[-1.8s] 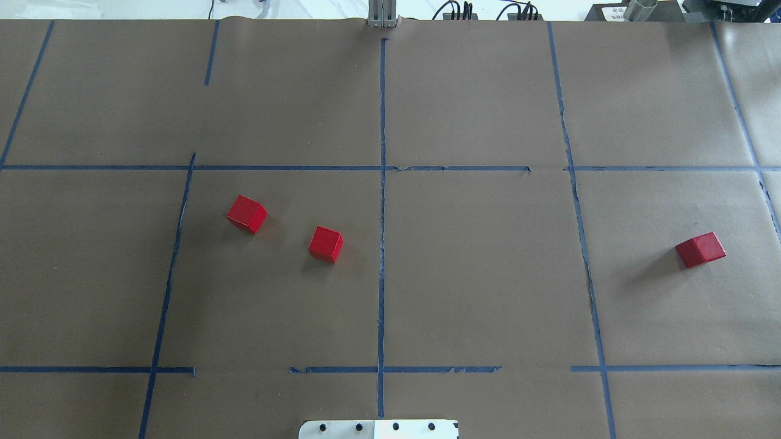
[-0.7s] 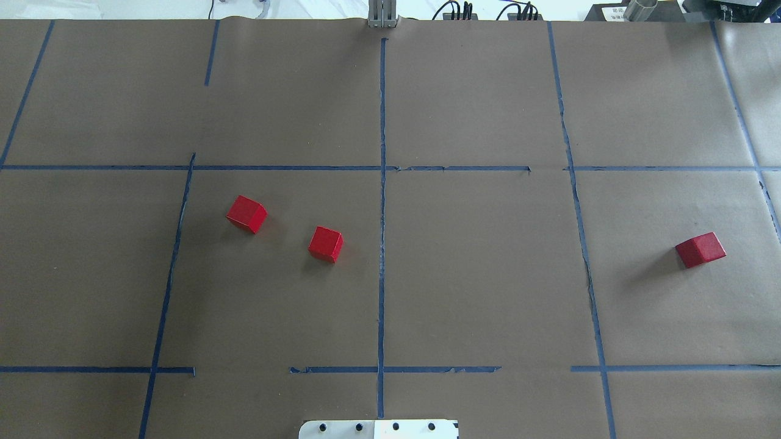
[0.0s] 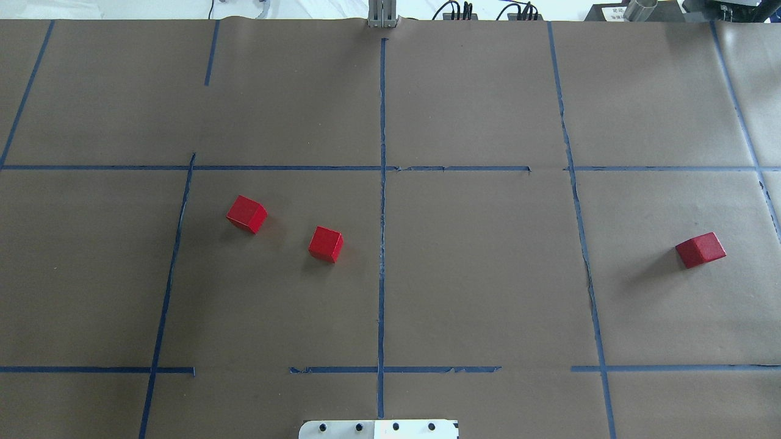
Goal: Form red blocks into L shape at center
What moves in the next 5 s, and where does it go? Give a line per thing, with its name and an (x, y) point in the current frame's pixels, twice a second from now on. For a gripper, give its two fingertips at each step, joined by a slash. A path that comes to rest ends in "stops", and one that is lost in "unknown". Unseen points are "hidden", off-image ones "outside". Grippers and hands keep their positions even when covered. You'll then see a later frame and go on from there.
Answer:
red cube: (700, 250) (700, 250) (700, 250) (700, 250) (699, 250) (694, 249) (662, 235) (581, 225) (418, 242) (395, 251) (385, 257)
robot's right gripper: outside outside (772, 230)/outside (719, 240)/(760, 226) (695, 244)/(733, 230) (688, 251)/(719, 239) (672, 237)/(694, 229) (553, 217)/(579, 211) (428, 236)/(456, 235) (385, 245)/(412, 245) (378, 251)/(404, 251)

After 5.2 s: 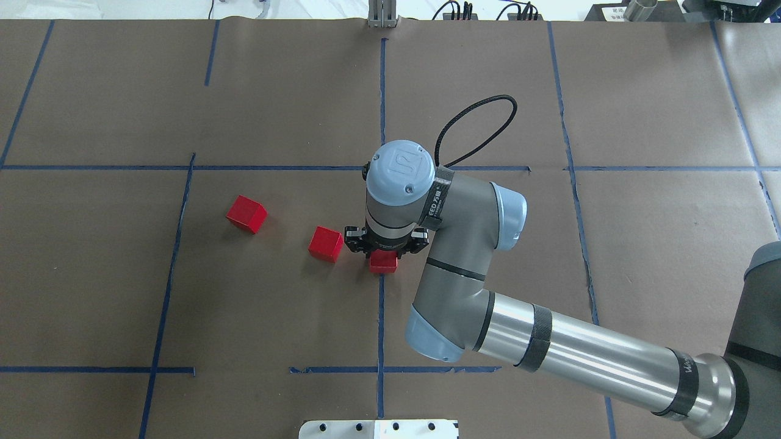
robot's left gripper: outside outside outside outside (44, 187)/(87, 191) (208, 222)/(251, 235) (269, 233)/(311, 249) (291, 235)/(332, 251) (299, 230)/(340, 246) (303, 234)/(343, 251) (305, 232)/(344, 248)
robot's right gripper: (376, 252)/(402, 252) (373, 255)/(399, 255) (357, 254)/(402, 254) (375, 222)/(424, 225) (461, 206)/(512, 209) (544, 192)/(595, 196) (586, 197)/(637, 200) stops

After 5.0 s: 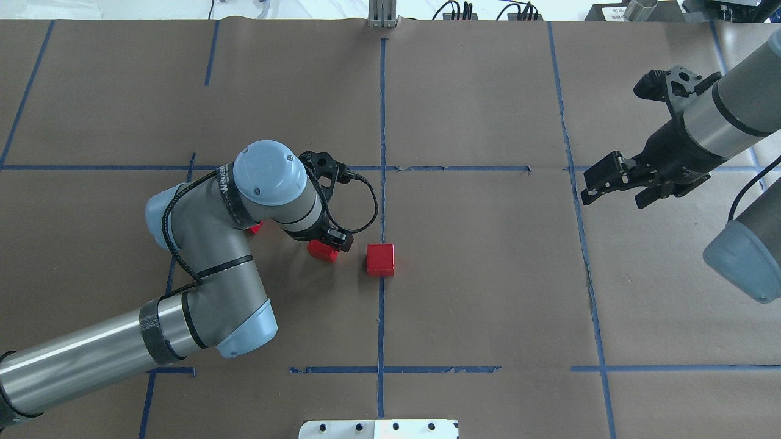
red cube: (325, 244) (323, 241) (343, 227) (359, 210) (369, 206) (373, 212) (376, 220) (378, 225) (379, 228) (379, 233) (379, 238)
robot's left gripper: (306, 232)/(343, 248) (318, 235)/(341, 244) (338, 217)/(364, 222) (353, 201)/(379, 204) (360, 199)/(386, 201) (364, 212)/(390, 213) (368, 219)/(394, 220) (368, 222)/(394, 222) (369, 224)/(395, 224) (370, 228)/(396, 228) (369, 235)/(395, 235)

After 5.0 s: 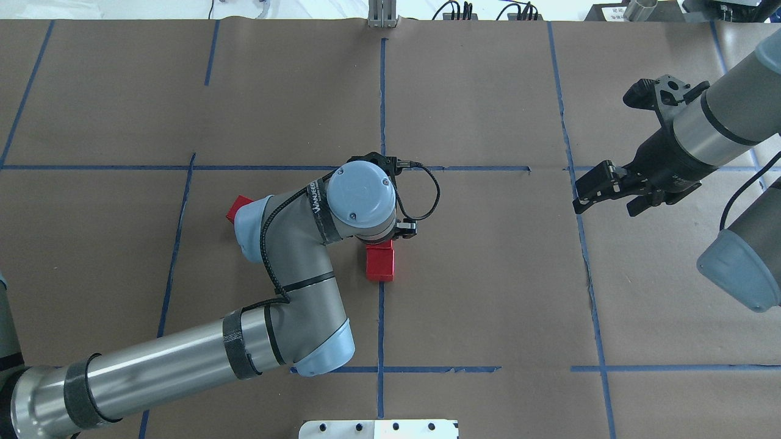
robot's left gripper: (369, 235)/(395, 235) (371, 239)/(397, 239) (371, 242)/(398, 243) (365, 239)/(410, 241) (346, 220)/(393, 223) (278, 183)/(322, 195) (241, 184)/(281, 199) (235, 188)/(275, 202) (233, 192)/(273, 206) (234, 200)/(273, 214) (237, 209)/(272, 221)

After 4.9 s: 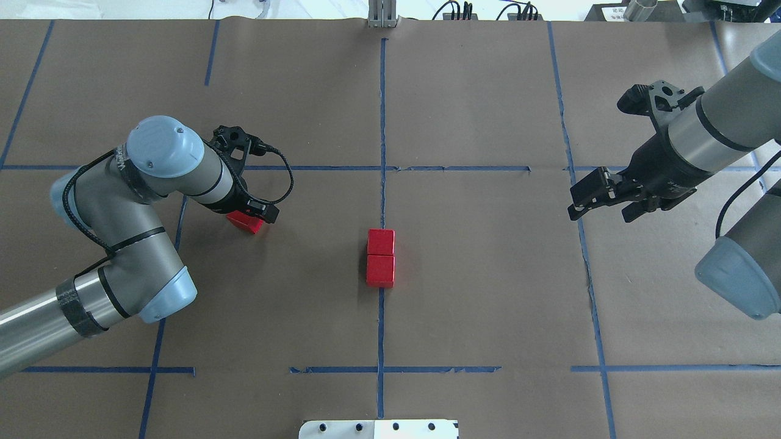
red cube: (246, 215) (263, 211) (282, 207) (311, 216) (329, 238) (336, 249) (340, 249) (346, 246) stops
robot's left gripper: (235, 206)/(273, 220) (250, 213)/(273, 221) (273, 207)/(299, 208) (300, 216)/(322, 200) (323, 251)/(336, 227) (330, 264)/(338, 239) (340, 263)/(344, 236) (344, 260)/(347, 234) (344, 262)/(345, 236) (349, 261)/(349, 235) (351, 261)/(351, 235)

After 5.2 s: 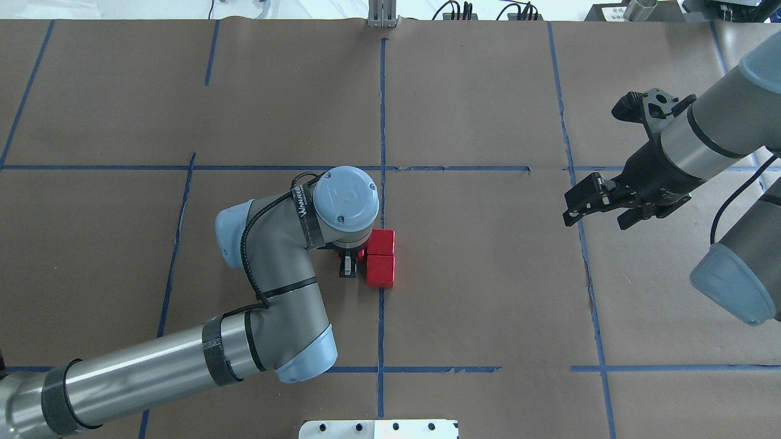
robot's left gripper: (351, 261)/(352, 235) (356, 260)/(356, 233) (356, 266)/(356, 226) (361, 268)/(362, 223) (356, 260)/(362, 211) (312, 253)/(334, 204) (222, 236)/(266, 198) (91, 193)/(150, 175) outside outside outside
robot's right gripper: (568, 221)/(618, 224) (568, 221)/(618, 224) (568, 221)/(618, 224) (568, 221)/(618, 224) (568, 221)/(618, 224) (574, 215)/(625, 218) (611, 181)/(661, 186) (685, 161)/(735, 164) (767, 171)/outside outside outside

